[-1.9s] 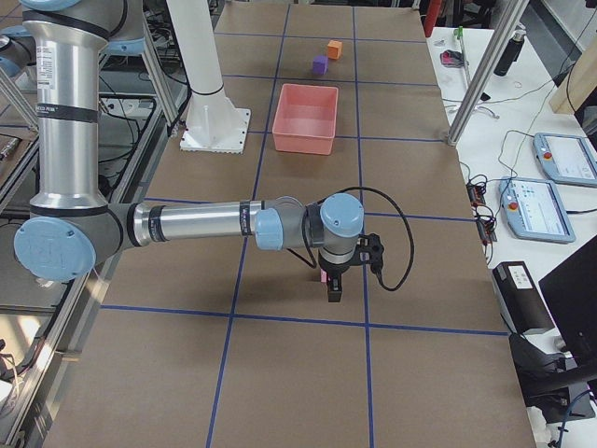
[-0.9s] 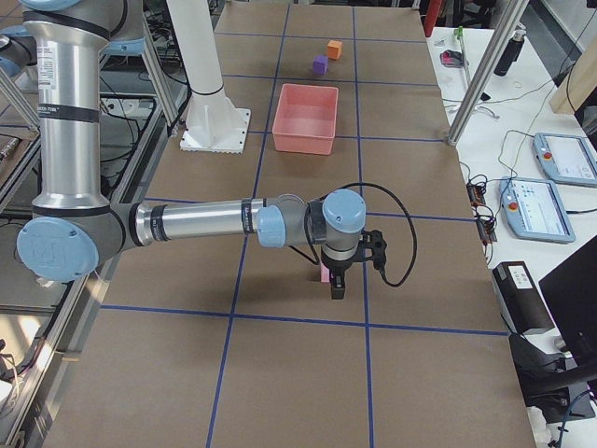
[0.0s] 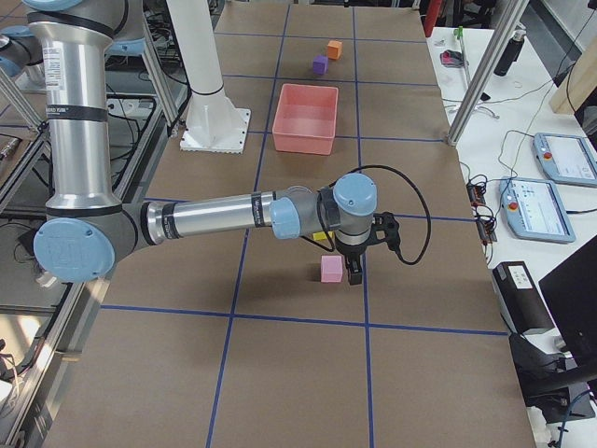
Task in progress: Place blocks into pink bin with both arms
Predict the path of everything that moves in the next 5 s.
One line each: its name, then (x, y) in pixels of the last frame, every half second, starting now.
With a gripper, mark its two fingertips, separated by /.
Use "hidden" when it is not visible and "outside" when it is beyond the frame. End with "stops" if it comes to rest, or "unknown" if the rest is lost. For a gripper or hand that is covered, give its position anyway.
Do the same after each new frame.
orange block: (334, 49) (334, 49) (334, 49) (334, 49) (334, 49) (334, 49) (334, 49) (334, 49) (333, 47) (333, 40) (333, 33)
robot's left gripper: outside/(345, 6) (342, 19)/(343, 25) (341, 27)/(339, 36) (341, 34)/(339, 43) (341, 38)/(336, 47) (340, 39)/(334, 48) (339, 40)/(333, 49) (338, 41)/(333, 49) (334, 42)/(331, 47) (340, 26)/(338, 31) (333, 28)/(335, 33)
robot's right gripper: (346, 248)/(352, 279) (351, 226)/(354, 256) (354, 202)/(355, 231) (355, 175)/(353, 202) (354, 165)/(353, 191) (354, 163)/(353, 189) (356, 153)/(355, 179) (356, 148)/(354, 173) (356, 150)/(354, 175) (353, 164)/(352, 188) (334, 185)/(336, 206)

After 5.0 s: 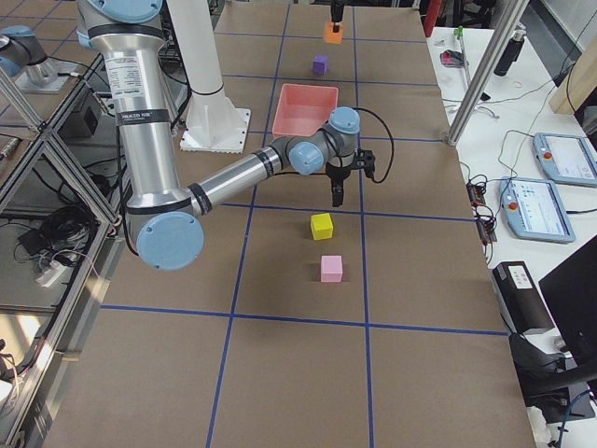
orange block: (333, 33) (322, 46) (310, 59) (302, 72) (300, 83) (299, 95) hidden hidden hidden hidden (303, 136)
yellow block: (322, 226) (322, 226) (322, 226) (322, 226) (322, 226) (322, 226) (328, 211) (339, 186) (350, 161) (339, 131) (326, 101)
robot's left gripper: (332, 29)/(334, 33) (312, 53)/(314, 58) (303, 62)/(305, 68) (302, 64)/(304, 70) (299, 73)/(301, 79) (298, 90)/(300, 97) (300, 93)/(302, 102) (303, 86)/(305, 95) (306, 65)/(304, 76) (311, 50)/(307, 60) (313, 42)/(308, 51)
robot's right gripper: (333, 185)/(336, 206) (323, 203)/(329, 224) (322, 208)/(328, 229) (322, 211)/(328, 232) (321, 214)/(327, 234) (321, 214)/(327, 235) (322, 218)/(325, 230) (333, 196)/(336, 210) (352, 154)/(353, 169) (345, 105)/(344, 118) (328, 87)/(326, 98)

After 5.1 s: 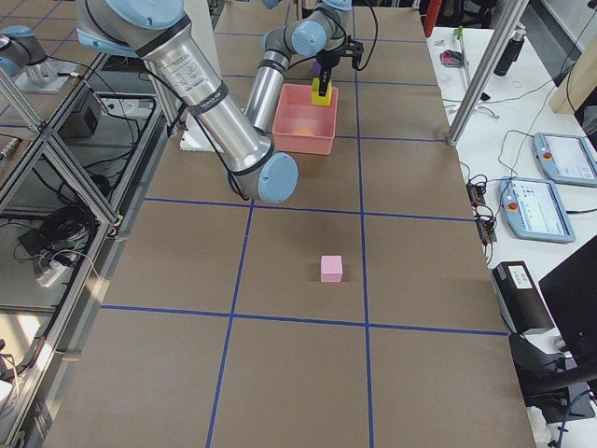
purple block: (320, 64) (320, 64) (320, 64) (320, 64) (320, 64) (320, 64) (320, 64) (320, 64) (324, 52) (322, 53) (320, 56)
yellow block: (322, 92) (316, 89) (310, 86) (307, 90) (306, 93) (307, 97) (307, 105) (308, 114) (316, 112) hidden hidden
robot's left gripper: (314, 41)/(309, 51) (317, 41)/(313, 52) (321, 46)/(317, 56) (323, 50)/(319, 60) (325, 54)/(321, 64) (325, 55)/(321, 66) (324, 56)/(321, 66) (324, 61)/(323, 68) (328, 49)/(328, 55) (343, 25)/(344, 31) (336, 32)/(339, 38)
robot's right gripper: (324, 85)/(322, 96) (317, 78)/(315, 88) (312, 80)/(310, 90) (308, 84)/(306, 93) (308, 86)/(306, 95) (309, 90)/(307, 99) (311, 94)/(309, 103) (310, 85)/(308, 98) (311, 73)/(308, 89) (327, 78)/(324, 95) (348, 129)/(352, 145)

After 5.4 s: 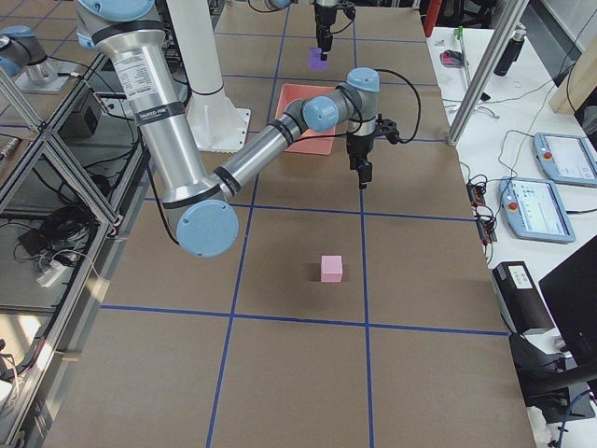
purple block: (318, 59) (311, 67) (304, 75) (298, 81) (297, 83) (296, 84) (298, 93) (301, 107) (304, 119) stops
pink block: (331, 269) (331, 269) (331, 269) (331, 269) (331, 269) (331, 269) (337, 253) (346, 226) (351, 195) (336, 147) (321, 99)
robot's left gripper: (319, 55)/(322, 61) (309, 69)/(312, 76) (304, 75)/(306, 82) (300, 78)/(302, 85) (300, 79)/(301, 86) (299, 79)/(301, 87) (298, 79)/(300, 88) (296, 79)/(298, 91) (304, 67)/(305, 79) (331, 33)/(329, 45) (344, 6)/(341, 17)
robot's right gripper: (353, 171)/(362, 189) (354, 211)/(362, 233) (347, 239)/(353, 262) (342, 253)/(346, 277) (339, 252)/(344, 276) (334, 255)/(338, 279) (334, 260)/(337, 277) (338, 244)/(341, 260) (360, 186)/(361, 202) (362, 122)/(361, 137) (327, 95)/(325, 106)

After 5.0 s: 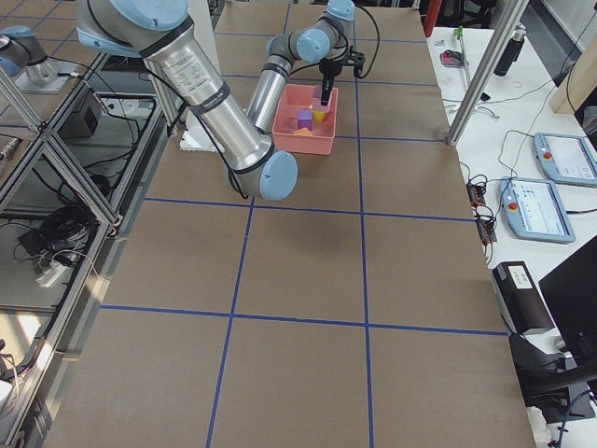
pink block: (321, 99) (310, 107) (300, 115) (289, 122) (289, 122) hidden hidden hidden (289, 122) stops
robot's left gripper: (344, 6)/(341, 17) (344, 4)/(340, 14) (344, 4)/(341, 14) (344, 4)/(340, 14) outside/(342, 4) outside outside outside outside outside outside
robot's right gripper: (327, 95)/(325, 106) (298, 100)/(296, 109) (289, 99)/(288, 109) (295, 92)/(294, 107) (333, 111)/(333, 129) (349, 149)/(350, 170) (355, 189)/(355, 212) (346, 237)/(348, 268) (329, 261)/(329, 293) (326, 266)/(325, 299) (325, 271)/(323, 304)

